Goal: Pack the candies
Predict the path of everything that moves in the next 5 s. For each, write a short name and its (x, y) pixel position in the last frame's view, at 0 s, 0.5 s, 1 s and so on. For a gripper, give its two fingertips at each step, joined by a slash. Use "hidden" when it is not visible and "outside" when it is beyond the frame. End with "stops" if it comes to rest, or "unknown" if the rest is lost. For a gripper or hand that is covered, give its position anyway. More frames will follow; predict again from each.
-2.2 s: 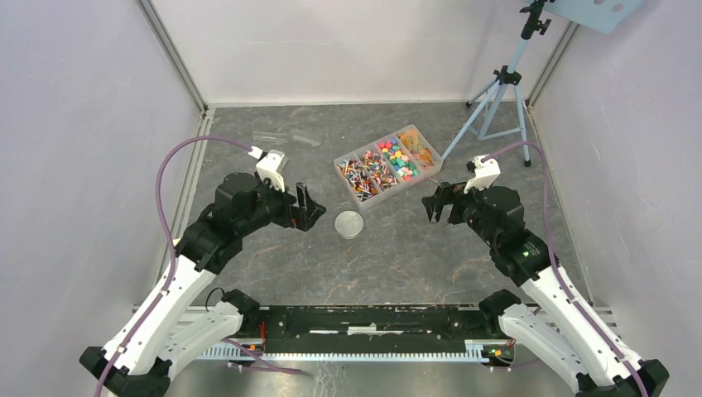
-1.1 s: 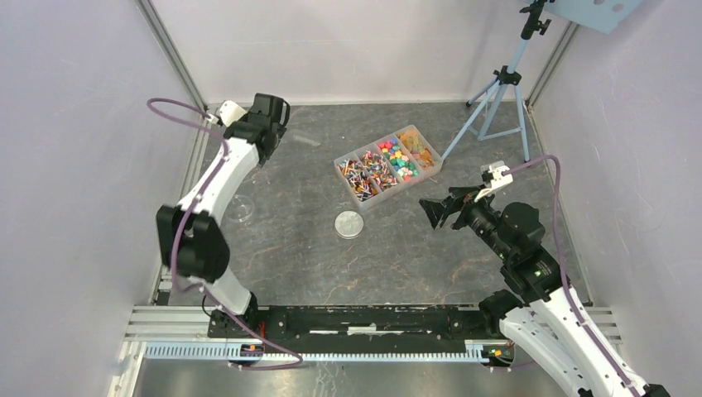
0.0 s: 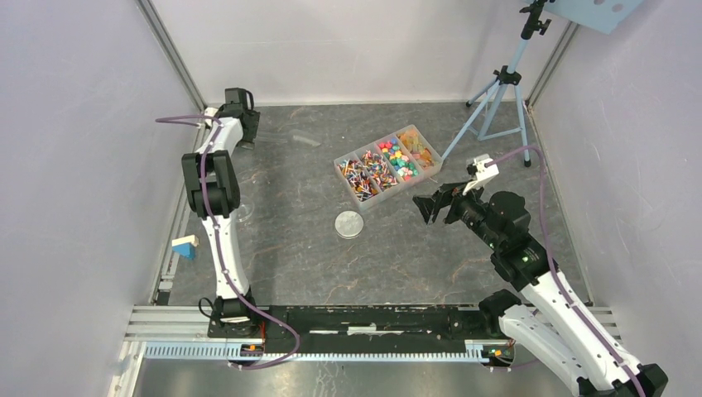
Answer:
clear plastic scoop: (288, 137) (290, 141) (292, 148) (294, 149) (293, 142) (310, 166) (327, 184) (339, 187) (352, 183) (350, 193) (351, 213)
robot's left gripper: (252, 143)/(256, 123) (255, 144)/(257, 133) (258, 150)/(259, 143) (266, 155)/(266, 147) (259, 141)/(262, 133) (290, 170)/(296, 167) (308, 183)/(315, 182) (313, 187)/(321, 188) (320, 192)/(328, 193) (309, 195)/(333, 199) (319, 186)/(346, 190)
robot's right gripper: (415, 195)/(441, 185) (414, 194)/(441, 185) (413, 196)/(439, 185) (410, 197)/(432, 179) (405, 196)/(425, 181) (390, 195)/(400, 200) (348, 187)/(358, 204) (329, 180)/(336, 195) (331, 179)/(332, 181) (345, 202)/(345, 202) (357, 240)/(357, 240)

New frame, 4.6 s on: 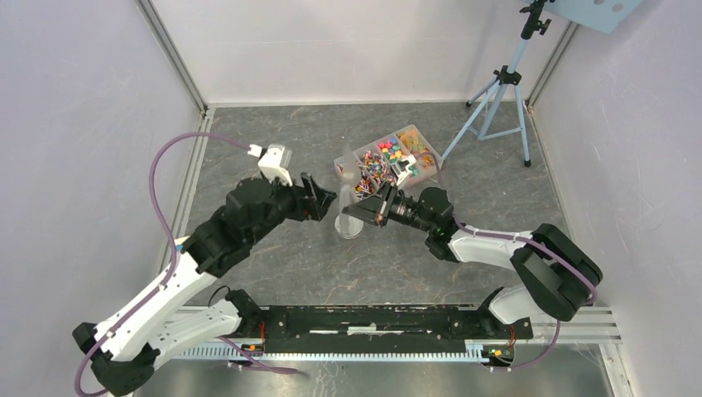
clear plastic scoop: (348, 196) (352, 217) (354, 230) (348, 228) (340, 227) (335, 228) (330, 228) (331, 223) (339, 209) (347, 205) (349, 216)
robot's left gripper: (309, 189)/(335, 193) (320, 184)/(345, 188) (331, 196)/(344, 190) (338, 194)/(338, 194) (309, 195)/(309, 195) (302, 202)/(302, 202) (298, 204)/(298, 204) (296, 210)/(298, 197) (283, 196)/(299, 176) (310, 198)/(329, 188) (303, 200)/(321, 188)
robot's right gripper: (343, 210)/(343, 210) (359, 246)/(359, 246) (360, 251)/(360, 251) (360, 251)/(364, 245) (357, 248)/(368, 220) (359, 250)/(362, 234) (355, 250)/(356, 242) (354, 247)/(355, 243) (367, 234)/(371, 228) (375, 233)/(380, 225) (376, 239)/(381, 231)

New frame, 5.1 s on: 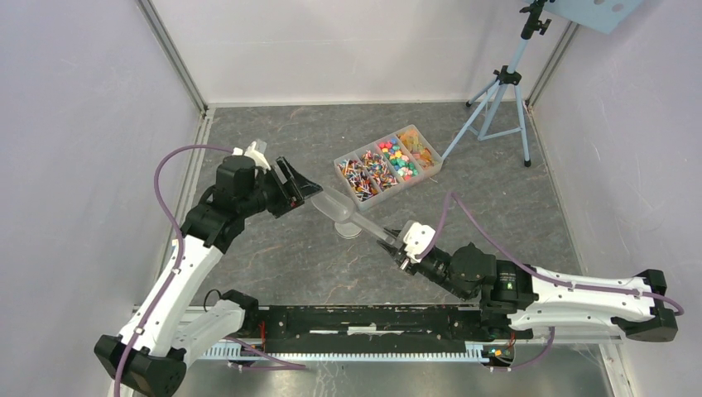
clear plastic scoop: (350, 215) (350, 214) (348, 215) (345, 216) (343, 217) (344, 216) (365, 195) (386, 176) (399, 168) stops
clear round jar: hidden hidden hidden hidden hidden hidden hidden hidden (240, 208) (249, 206) (257, 204)
robot's left gripper: (304, 199)/(321, 188) (320, 201)/(322, 198) (323, 204)/(323, 204) (319, 205)/(319, 205) (317, 210)/(317, 210) (316, 213)/(318, 207) (293, 211)/(312, 194) (241, 216)/(267, 201) (217, 214)/(232, 200) (223, 219)/(234, 209) (236, 213)/(237, 213)
robot's right gripper: (377, 239)/(382, 231) (377, 238)/(382, 230) (371, 234)/(385, 210) (362, 231)/(369, 215) (360, 234)/(367, 215) (362, 225)/(365, 218) (384, 207)/(388, 200) (410, 181)/(415, 176) (411, 175)/(416, 170) stops

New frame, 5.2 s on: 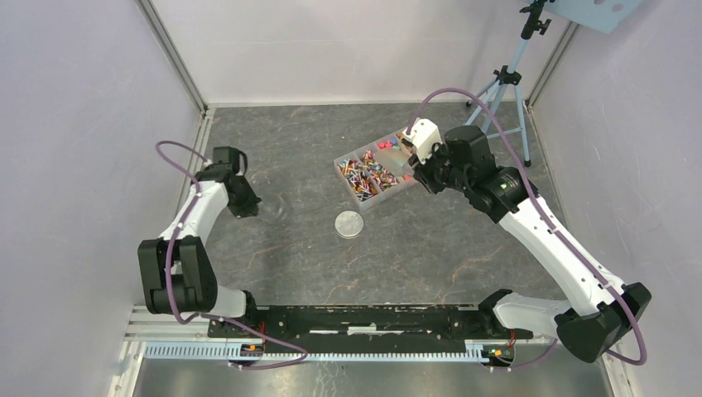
clear plastic scoop: (403, 166) (402, 170) (412, 173) (418, 163) (416, 162) (410, 163) (405, 166) stops
clear round jar: (270, 206) (296, 222) stops
robot's left gripper: (256, 213)/(256, 213) (278, 224)/(282, 222) (262, 200)/(291, 188) (257, 208)/(287, 201) (254, 205)/(284, 200) (251, 204)/(282, 200) (250, 204)/(282, 200) (248, 204)/(279, 200) (254, 228)/(268, 219) (262, 241)/(267, 236) (276, 243)/(279, 240)

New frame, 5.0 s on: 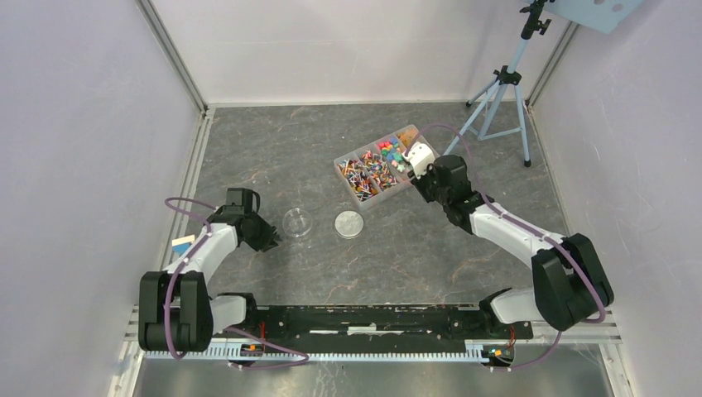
clear plastic scoop: (406, 168) (408, 170) (402, 172) (383, 182) (351, 202) (344, 220) (340, 221) (335, 217) (334, 217) (330, 215) (326, 211)
clear round jar: (297, 223) (304, 218) (309, 214) stops
green, pink and blue candies: (396, 160) (399, 162) (392, 164) (371, 176) (340, 197) (332, 216) (328, 219) (324, 214) (325, 216) (319, 214) (314, 214)
robot's left gripper: (277, 243)/(280, 239) (291, 237)/(294, 233) (288, 233)/(296, 223) (227, 203)/(251, 180) (197, 214)/(223, 190) (195, 214)/(222, 190) (199, 214)/(226, 191) stops
robot's right gripper: (418, 183)/(422, 178) (421, 187)/(426, 183) (416, 187)/(422, 183) (398, 195)/(403, 190) (367, 211)/(371, 205) (357, 226)/(360, 219) (353, 226)/(356, 220) (347, 221)/(351, 214) stops

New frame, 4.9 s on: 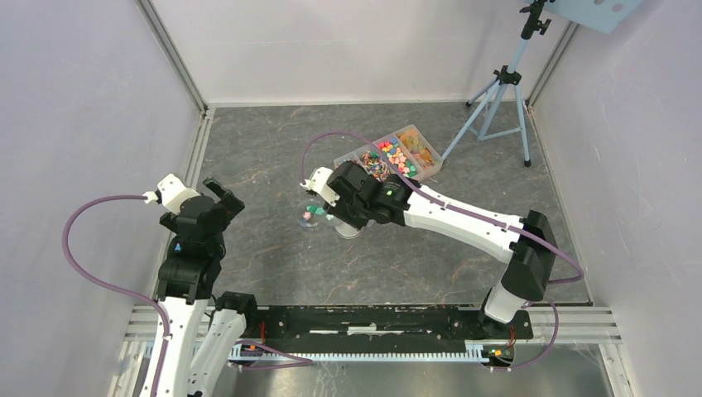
clear plastic scoop: (327, 212) (324, 208) (337, 200) (389, 169) (412, 159) (408, 163) (406, 167) stops
robot's left gripper: (201, 214)/(227, 191) (200, 214)/(227, 191) (201, 214)/(229, 191) (210, 210)/(238, 190) (214, 208)/(242, 189) stops
robot's right gripper: (348, 219)/(351, 213) (346, 216)/(350, 210) (355, 209)/(359, 203) (412, 168)/(417, 163) (421, 165)/(426, 160) (414, 169)/(419, 165) (416, 179)/(420, 175) (414, 178)/(419, 174) (412, 178)/(417, 175) (416, 182)/(421, 179) (418, 184)/(424, 181)

